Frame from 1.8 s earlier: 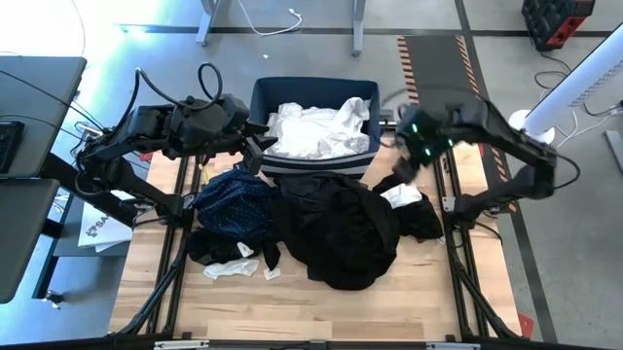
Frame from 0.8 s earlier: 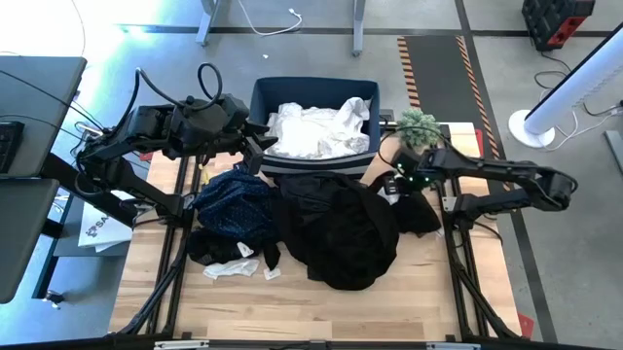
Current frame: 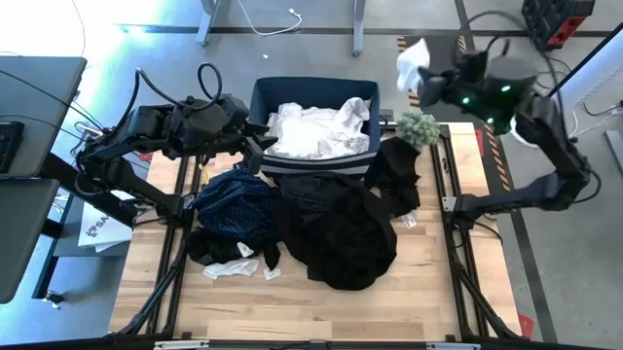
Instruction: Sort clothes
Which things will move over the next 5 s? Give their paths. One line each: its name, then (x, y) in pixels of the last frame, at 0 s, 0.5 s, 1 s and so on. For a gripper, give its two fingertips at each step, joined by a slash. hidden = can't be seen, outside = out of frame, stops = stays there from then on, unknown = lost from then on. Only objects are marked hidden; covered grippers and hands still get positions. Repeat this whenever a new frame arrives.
white sock: (412, 65) (371, 60) (360, 60) (348, 103) (344, 125) (342, 127) (335, 125) (336, 132) stops
robot's left gripper: (269, 129)/(277, 138) (269, 129)/(277, 138) (269, 129)/(277, 138) (269, 129)/(277, 138) (269, 129)/(277, 138) (269, 129)/(277, 138) (269, 129)/(277, 138) (264, 131)/(272, 140) (255, 205)/(259, 217) (245, 265)/(244, 277) (236, 271)/(236, 271)
robot's right gripper: (418, 68)/(418, 68) (381, 37)/(381, 37) (360, 63)/(360, 63) (353, 98)/(353, 98) (353, 132)/(353, 132) (352, 142)/(358, 136) (344, 131)/(350, 126) (350, 145)/(355, 139) (331, 107)/(337, 101) (336, 128)/(342, 121) (335, 132)/(340, 125)

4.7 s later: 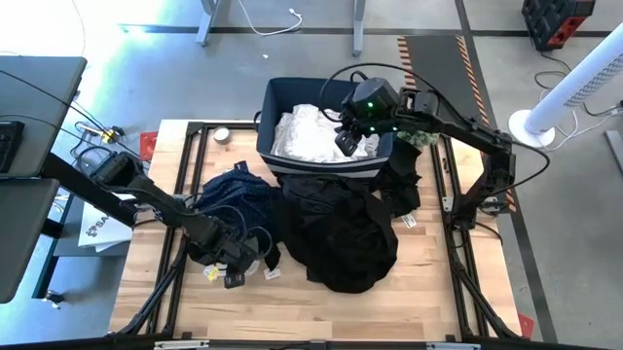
white sock: (237, 269) (234, 281) (266, 186) (292, 112) (298, 119) (303, 125) (308, 130) stops
navy dotted garment: (237, 205) (237, 205) (237, 205) (237, 205) (237, 205) (237, 205) (237, 205) (237, 205) (237, 204) (238, 201) (233, 152)
robot's left gripper: (241, 262)/(242, 272) (234, 281)/(234, 281) (251, 221)/(251, 221) (292, 88)/(292, 88) (265, 119)/(267, 121) (284, 124)/(292, 130) (264, 163)/(269, 170) (237, 201)/(244, 207) (236, 214)/(245, 219) (240, 204)/(241, 204) (221, 96)/(221, 96)
robot's right gripper: (335, 131)/(341, 124) (335, 132)/(340, 125) (334, 132)/(340, 125) (364, 83)/(371, 76) (389, 105)/(396, 99) (387, 108)/(394, 101) (385, 165)/(387, 155) (364, 180)/(367, 169) (360, 180)/(363, 169) (360, 179)/(363, 169) (346, 151)/(351, 141)

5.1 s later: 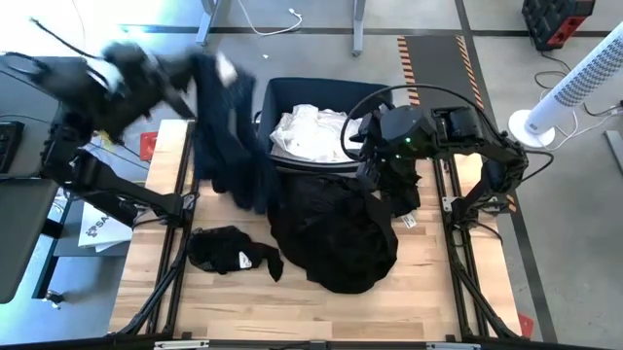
navy dotted garment: (231, 136) (230, 83) (261, 78) (270, 72) (297, 47) (300, 103) (311, 123) (316, 123) (320, 126) stops
robot's left gripper: (205, 55)/(205, 55) outside outside outside outside (256, 40)/(256, 40) (315, 65)/(315, 65) (327, 39)/(329, 41) (328, 82)/(333, 86) (294, 126)/(300, 134) (300, 130)/(303, 132)
robot's right gripper: (346, 151)/(350, 140) (346, 151)/(350, 141) (290, 170)/(289, 158) (244, 102)/(251, 92) (322, 18)/(333, 10) (336, 75)/(344, 67) (376, 98)/(385, 91) (397, 93)/(407, 86) (395, 95)/(405, 88) (384, 106)/(392, 98) (377, 110)/(385, 102)

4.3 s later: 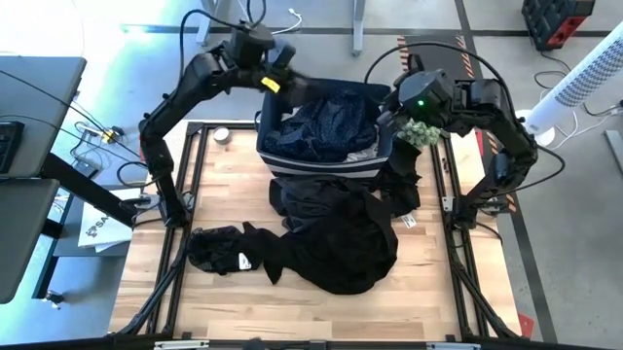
small black garment with white label: (232, 252) (232, 252) (232, 252) (232, 252) (232, 252) (232, 252) (232, 252) (236, 247) (242, 202) (256, 93) (307, 65)
robot's left gripper: (312, 81)/(319, 87) (301, 140)/(305, 144) (300, 128)/(301, 129) (278, 122)/(279, 123) (266, 147)/(268, 148) (264, 172)/(266, 173) (233, 234)/(238, 240) (222, 252)/(232, 258) (223, 210)/(224, 211) (225, 66)/(225, 66) (304, 42)/(304, 43)
robot's right gripper: (389, 101)/(398, 93) (380, 106)/(388, 98) (366, 112)/(374, 104) (331, 137)/(335, 130) (329, 153)/(333, 146) (337, 112)/(342, 104) (359, 119)/(365, 110) (365, 130)/(370, 120) (350, 114)/(355, 104) (345, 106)/(350, 96) (378, 101)/(383, 91)

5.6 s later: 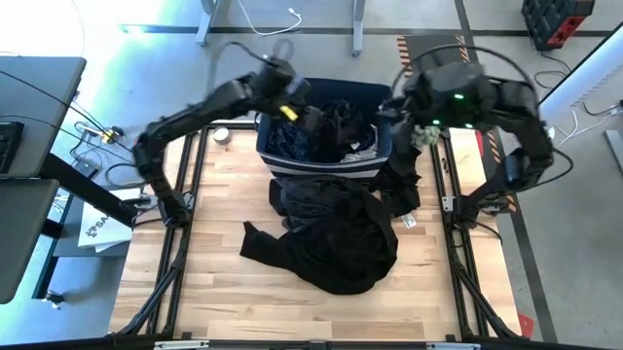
large black garment: (333, 245) (333, 245) (333, 245) (333, 245) (333, 245) (330, 231) (325, 207) (320, 184) (304, 168) (288, 149) (286, 122)
robot's left gripper: (321, 123)/(328, 126) (263, 104)/(271, 108) (251, 128)/(260, 133) (240, 137)/(251, 145) (266, 210)/(266, 222) (306, 249)/(302, 261) (304, 250)/(305, 250) (282, 132)/(282, 132) (256, 87)/(256, 87) (251, 79)/(251, 79) (220, 86)/(223, 90)
robot's right gripper: (377, 113)/(383, 104) (324, 147)/(327, 140) (329, 162)/(332, 156) (337, 111)/(342, 103) (356, 117)/(361, 107) (369, 133)/(374, 124) (371, 137)/(374, 126) (342, 114)/(343, 102) (296, 154)/(296, 136) (247, 175)/(246, 164) (304, 45)/(304, 44)

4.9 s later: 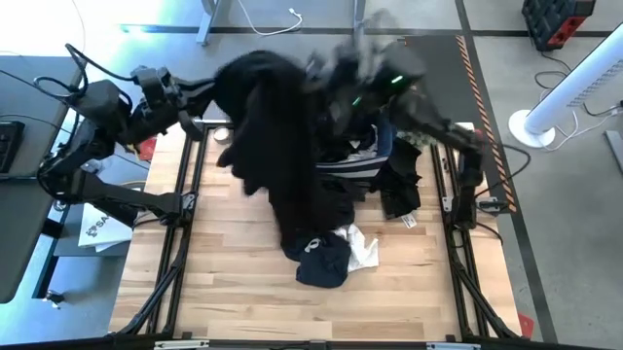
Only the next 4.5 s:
large black garment: (275, 132) (329, 80) (331, 117) (332, 134) (336, 132) stops
robot's left gripper: (222, 78)/(224, 81) (227, 104)/(231, 109) (233, 111)/(238, 116) (243, 117)/(247, 122) (246, 121)/(251, 127) (246, 121)/(251, 126) (245, 123)/(250, 128) (244, 126)/(249, 131) (246, 131)/(251, 135) (241, 165)/(243, 171)
robot's right gripper: (282, 85)/(282, 84) outside (334, 78)/(334, 77) (337, 143)/(340, 141) (341, 101)/(347, 97) (326, 163)/(328, 160) (340, 149)/(347, 146) (339, 122)/(345, 117) (358, 221)/(360, 213) (356, 269)/(362, 257)

